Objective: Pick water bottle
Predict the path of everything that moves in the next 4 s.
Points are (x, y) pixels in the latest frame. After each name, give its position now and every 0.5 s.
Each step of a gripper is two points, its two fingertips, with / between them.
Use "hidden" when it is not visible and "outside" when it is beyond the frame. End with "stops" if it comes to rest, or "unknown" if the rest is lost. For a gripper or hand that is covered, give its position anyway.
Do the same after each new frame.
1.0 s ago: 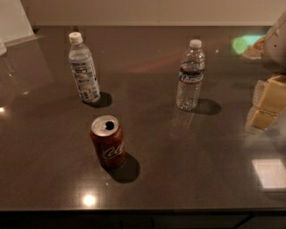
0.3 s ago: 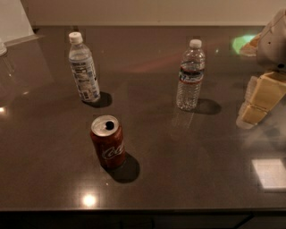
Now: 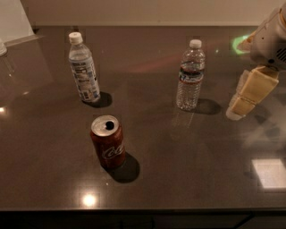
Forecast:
clear water bottle with red-edged label: (191, 76) (191, 76) (191, 76) (191, 76) (191, 76) (191, 76) (191, 73) (191, 56) (191, 36)
robot gripper: (231, 117)/(239, 47) (216, 103)/(233, 43) (200, 95)/(222, 43) (190, 90)/(213, 42) (184, 87)/(207, 42) (181, 82)/(196, 50) (184, 73)/(189, 61) (185, 55)/(191, 43) (186, 36)/(192, 23)

